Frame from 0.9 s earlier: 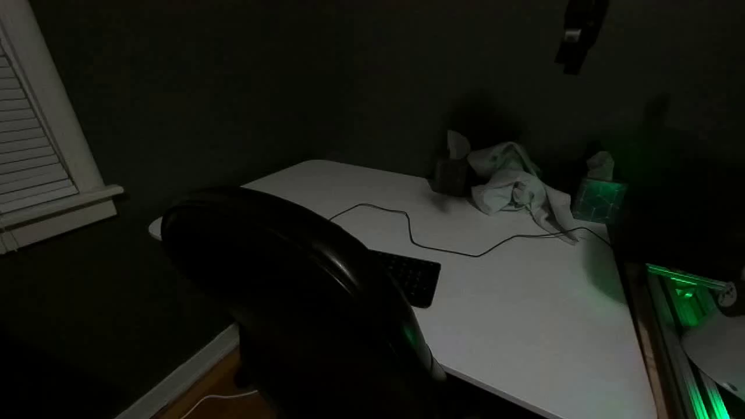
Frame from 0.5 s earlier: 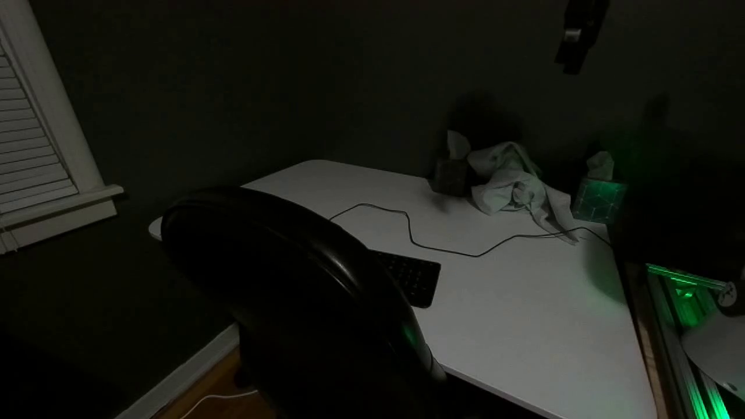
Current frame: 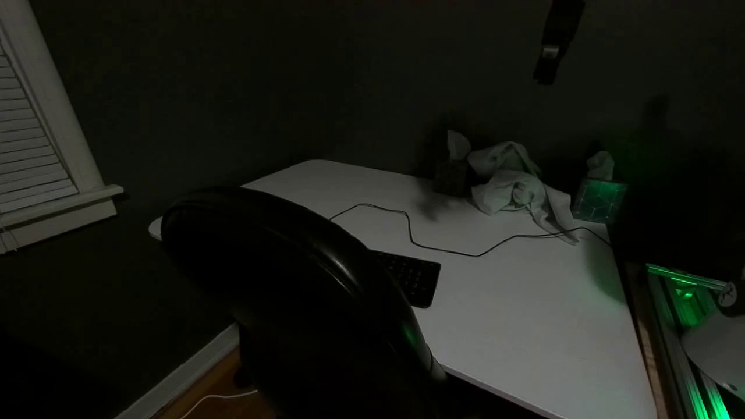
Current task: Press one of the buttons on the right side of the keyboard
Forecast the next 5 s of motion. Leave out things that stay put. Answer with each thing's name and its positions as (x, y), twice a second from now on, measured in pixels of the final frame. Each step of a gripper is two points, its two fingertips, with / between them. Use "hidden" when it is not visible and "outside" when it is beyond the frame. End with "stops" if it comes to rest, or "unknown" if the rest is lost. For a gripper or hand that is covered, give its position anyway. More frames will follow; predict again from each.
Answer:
gripper: (543, 86)/(541, 83) (486, 154)/(482, 161) (454, 215)/(453, 216) (433, 250)/(433, 250) (430, 256)/(430, 256) (426, 255)/(426, 255) (414, 273)/(414, 274) (407, 282)/(407, 282) (402, 286)/(402, 287) (401, 288)/(401, 288) (398, 280)/(398, 281)

